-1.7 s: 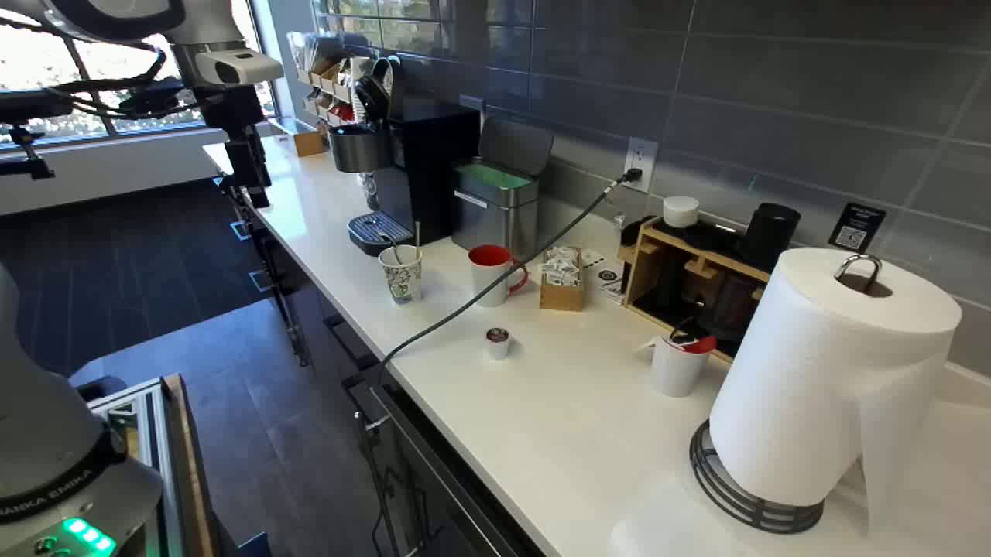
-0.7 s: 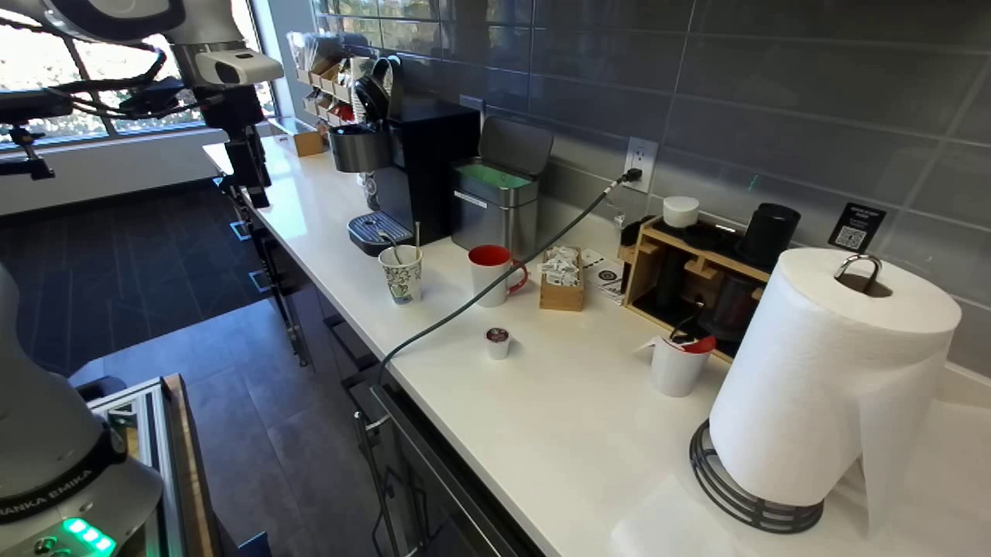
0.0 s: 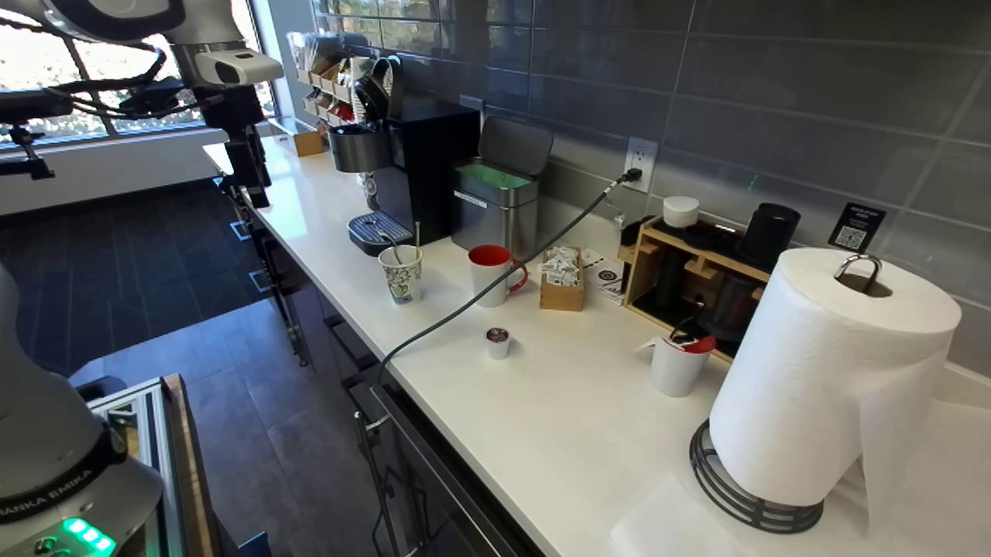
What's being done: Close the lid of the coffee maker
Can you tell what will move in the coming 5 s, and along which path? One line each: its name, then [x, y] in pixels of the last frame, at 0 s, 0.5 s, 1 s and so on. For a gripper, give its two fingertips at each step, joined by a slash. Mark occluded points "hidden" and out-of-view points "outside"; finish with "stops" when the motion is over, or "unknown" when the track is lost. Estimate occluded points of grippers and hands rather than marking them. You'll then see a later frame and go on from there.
gripper: [265, 207]/[267, 188] [265, 207]/[267, 188] [269, 179]/[276, 160] [264, 112]/[279, 90] [194, 9]/outside [196, 12]/outside [221, 1]/outside [251, 16]/outside [301, 28]/[272, 25] [313, 32]/[285, 30] [334, 47]/[312, 37]

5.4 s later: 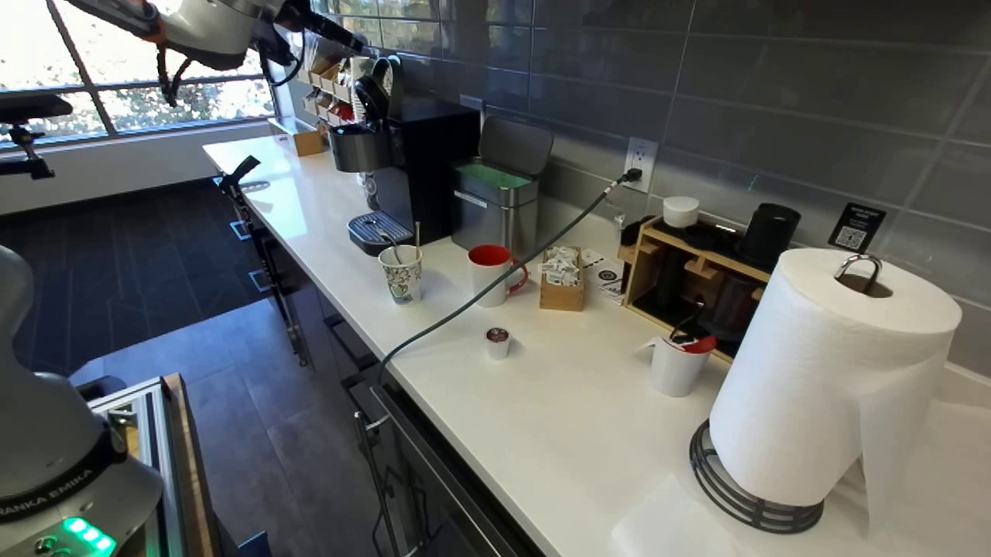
gripper: [361, 46]/[338, 37] [364, 47]/[341, 39] [377, 45]/[357, 40] [397, 53]/[380, 47] [406, 51]/[390, 44] [417, 59]/[402, 51] [423, 61]/[408, 56] [414, 69]/[396, 65] [428, 90]/[414, 82] [425, 111]/[417, 96] [419, 118]/[416, 99]

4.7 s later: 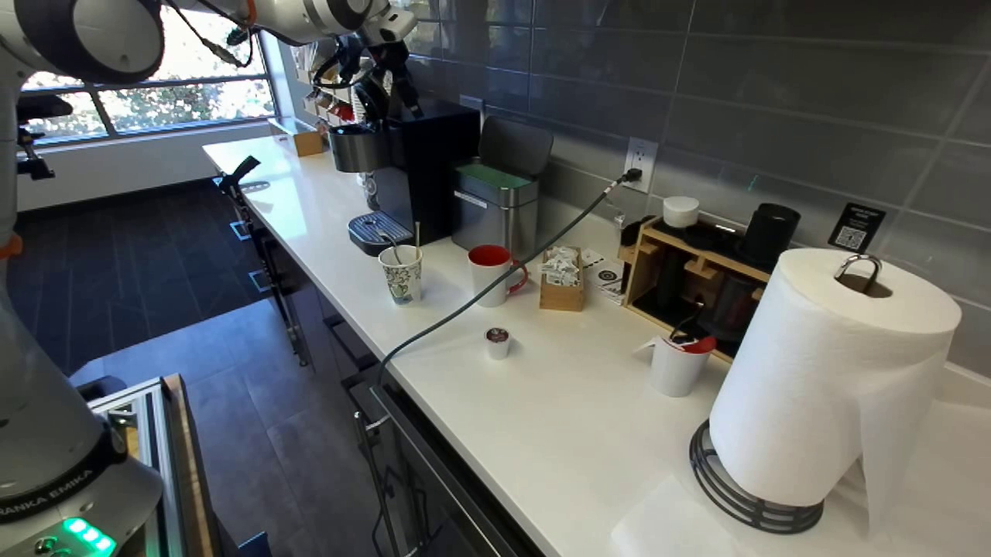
gripper: [421, 116]/[416, 99] [420, 118]/[422, 97] [436, 102]/[441, 75] [422, 85]/[428, 52] [422, 91]/[425, 57] [422, 82]/[427, 46] [424, 83]/[433, 45] [422, 88]/[431, 51] [419, 93]/[430, 58] [425, 88]/[439, 53] [422, 84]/[436, 50]

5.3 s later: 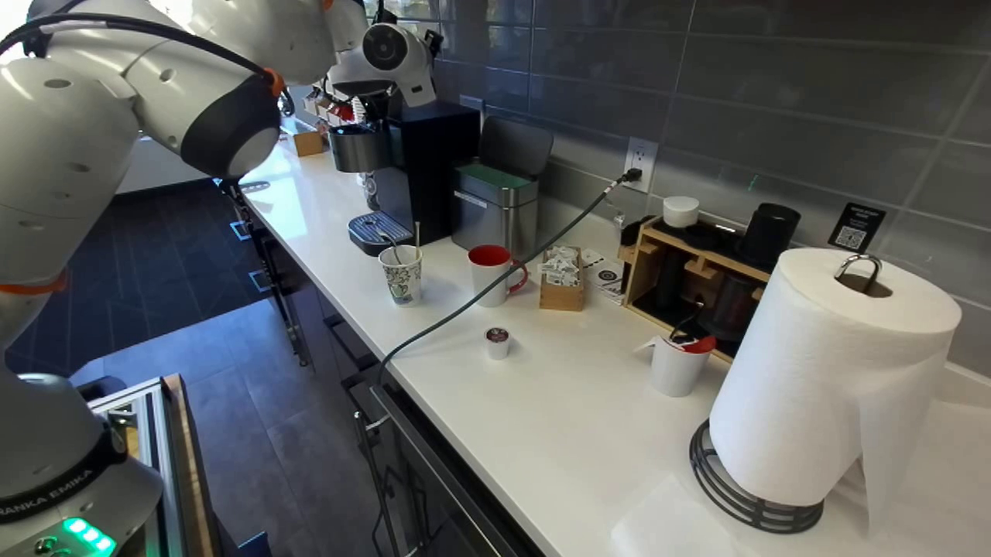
gripper: [421, 86]/[435, 52] [411, 77]/[429, 44] [401, 86]/[423, 58] [409, 89]/[432, 62] [418, 89]/[440, 59] [417, 82]/[435, 50] [424, 96]/[434, 61] [414, 95]/[426, 61] [417, 95]/[430, 62] [417, 80]/[433, 47] [406, 69]/[427, 38]

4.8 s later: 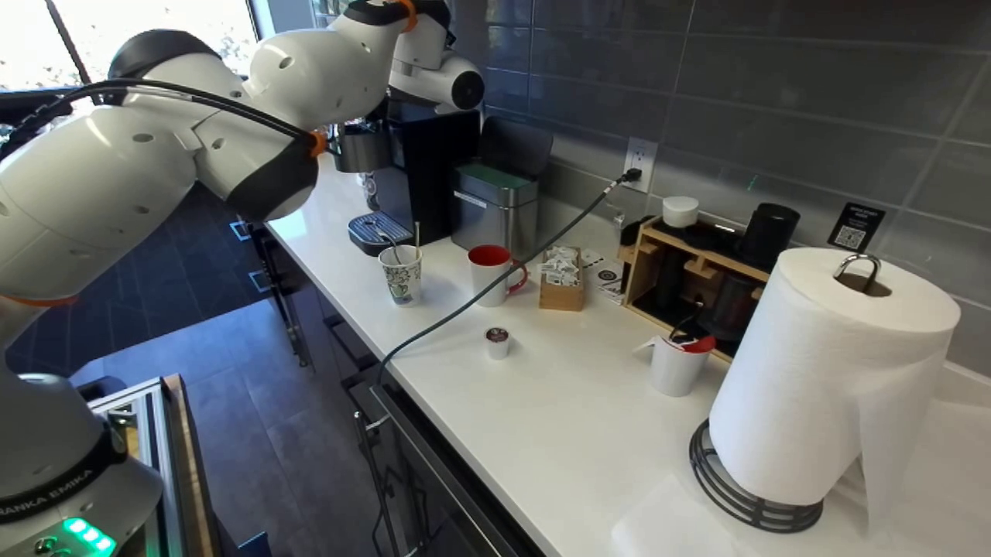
gripper: [413, 70]/[432, 39] [399, 68]/[421, 39] [410, 61]/[432, 30] [419, 69]/[432, 34] [418, 81]/[429, 46] [396, 75]/[412, 41] [386, 75]/[404, 42] [380, 84]/[399, 52] [379, 102]/[400, 72] [387, 102]/[405, 68] [383, 91]/[394, 54]

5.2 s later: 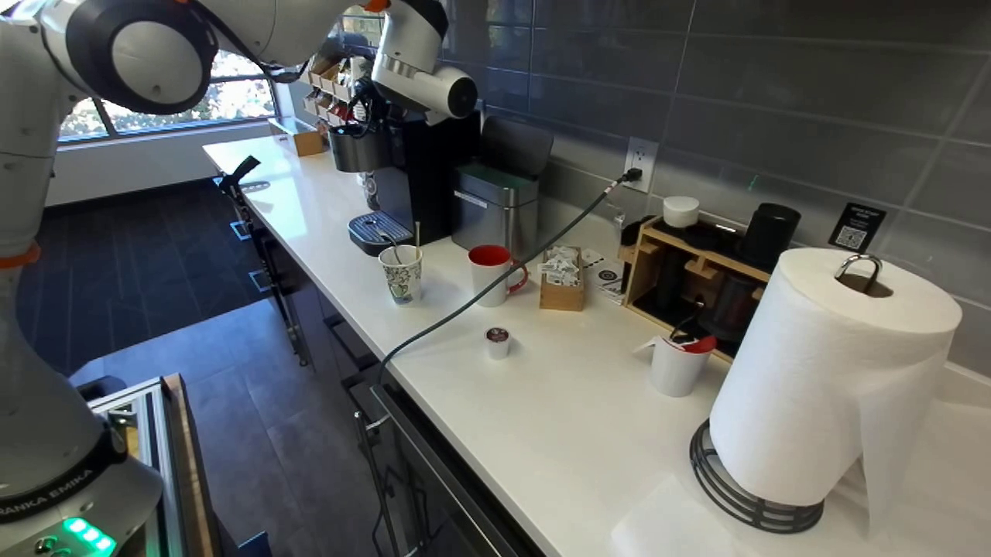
gripper: [387, 86]/[397, 49] [404, 83]/[415, 46] [426, 89]/[438, 52] [421, 83]/[432, 46] [409, 72]/[417, 33] [411, 76]/[413, 36] [416, 76]/[412, 36] [417, 76]/[411, 39] [428, 85]/[415, 51] [419, 76]/[402, 42] [406, 78]/[389, 43]

